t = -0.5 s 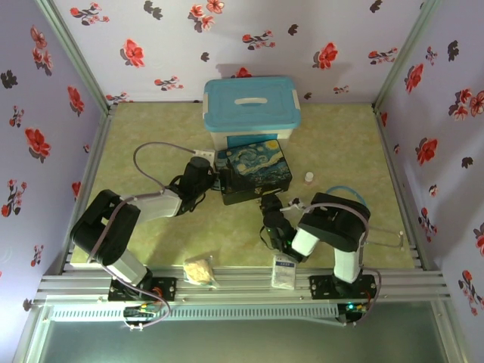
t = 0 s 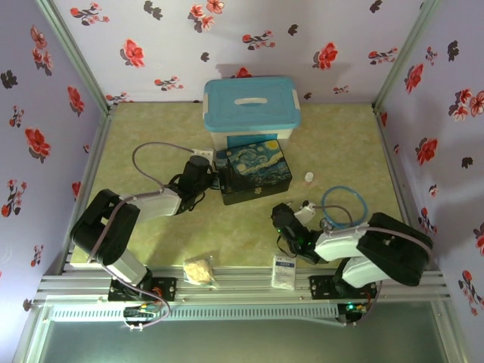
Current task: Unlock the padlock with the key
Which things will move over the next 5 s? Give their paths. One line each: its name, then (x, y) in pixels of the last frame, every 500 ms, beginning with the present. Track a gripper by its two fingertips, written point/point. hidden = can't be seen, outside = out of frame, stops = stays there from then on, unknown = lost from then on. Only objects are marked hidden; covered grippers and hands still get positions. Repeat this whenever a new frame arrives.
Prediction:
robot's left gripper: (209, 169)/(227, 170) (208, 168)/(227, 170) (203, 166)/(226, 168) (201, 163)/(224, 164) (200, 168)/(223, 169) (207, 179)/(233, 183) (204, 197)/(230, 202) (194, 191)/(220, 191) (152, 171)/(181, 167) (119, 181)/(146, 174) (126, 176)/(152, 171)
robot's right gripper: (279, 205)/(281, 207) (285, 209)/(287, 211) (286, 212)/(289, 214) (281, 210)/(283, 211) (280, 211)/(283, 213) (282, 211)/(287, 212) (285, 207)/(297, 210) (294, 188)/(313, 193) (329, 165)/(355, 176) (348, 174)/(372, 186) (338, 166)/(363, 175)

